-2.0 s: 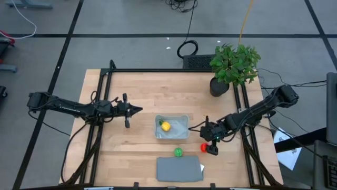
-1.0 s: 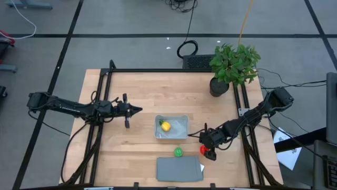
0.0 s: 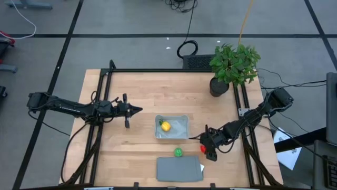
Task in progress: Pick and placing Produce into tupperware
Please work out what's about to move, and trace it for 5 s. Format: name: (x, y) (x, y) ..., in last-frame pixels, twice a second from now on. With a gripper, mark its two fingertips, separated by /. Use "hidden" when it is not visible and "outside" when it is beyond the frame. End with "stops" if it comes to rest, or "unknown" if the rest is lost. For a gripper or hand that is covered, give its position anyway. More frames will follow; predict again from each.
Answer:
red toy tomato: (205, 148) (203, 147) (202, 145) (197, 141) (189, 132) (181, 121) (177, 122) (177, 124) stops
robot's right gripper: (204, 152)/(205, 143) (204, 151)/(205, 144) (202, 149)/(203, 141) (200, 146)/(200, 138) (191, 137)/(190, 128) (183, 123)/(182, 114) (177, 127)/(175, 119) (179, 127)/(175, 120) stops

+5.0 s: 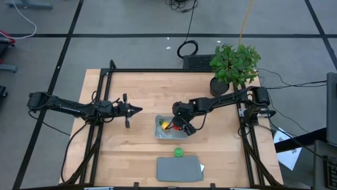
robot's right gripper: (179, 129)/(175, 122) (181, 130)/(177, 122) (181, 131)/(177, 122) (180, 126)/(176, 117) (178, 122)/(178, 121) (177, 116)/(177, 116) (189, 101)/(189, 101) (205, 107)/(205, 107) (208, 109)/(208, 109) stops

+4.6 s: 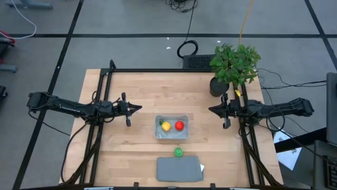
robot's left gripper: (142, 107)/(142, 107) (142, 107)/(142, 107) (142, 107)/(142, 108) (142, 107)/(142, 108) (142, 107)/(142, 108) (147, 116)/(147, 117) (158, 125)/(158, 126) (169, 131)/(169, 132) (173, 135)/(173, 136) (180, 136)/(179, 138) (187, 144)/(181, 152)

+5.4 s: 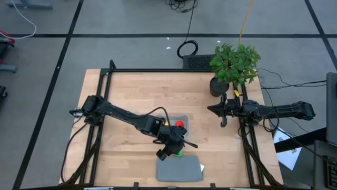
green toy watermelon: (178, 153) (178, 153) hidden hidden (178, 153) (178, 153) (178, 153) (178, 153) (178, 153) hidden (174, 126)
robot's left gripper: (185, 146)/(179, 153) (182, 149)/(175, 154) (189, 146)/(183, 153) (184, 149)/(175, 159) (184, 144)/(174, 157) (183, 146)/(174, 157) (184, 147)/(175, 157) (184, 149)/(175, 157) (183, 152)/(178, 156) (187, 142)/(182, 147) (177, 123)/(173, 130)

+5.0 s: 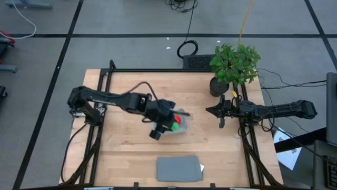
green toy watermelon: (174, 126) (174, 121) (173, 116) (168, 115) (166, 116) (165, 118) (166, 121) (167, 125) stops
robot's left gripper: (177, 123)/(173, 130) (180, 117)/(178, 124) (176, 113)/(174, 120) (169, 111)/(169, 117) (168, 114)/(167, 121) (167, 116)/(166, 122) (168, 116)/(167, 123) (168, 117)/(167, 125) (170, 115)/(168, 124) (166, 108)/(164, 115) (155, 103)/(155, 103)

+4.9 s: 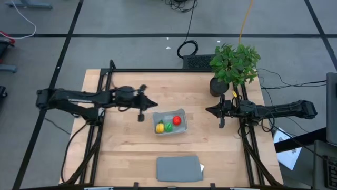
robot's left gripper: (159, 105)/(159, 105) (143, 103)/(143, 103) stops
robot's right gripper: (206, 109)/(206, 109) (205, 109)/(205, 109) (204, 109)/(204, 109) (200, 110)/(200, 110) (188, 112)/(188, 112) (182, 107)/(182, 107) (183, 103)/(183, 103) (182, 106)/(182, 106) (183, 109)/(183, 109) (182, 112)/(182, 112) (182, 113)/(182, 113)

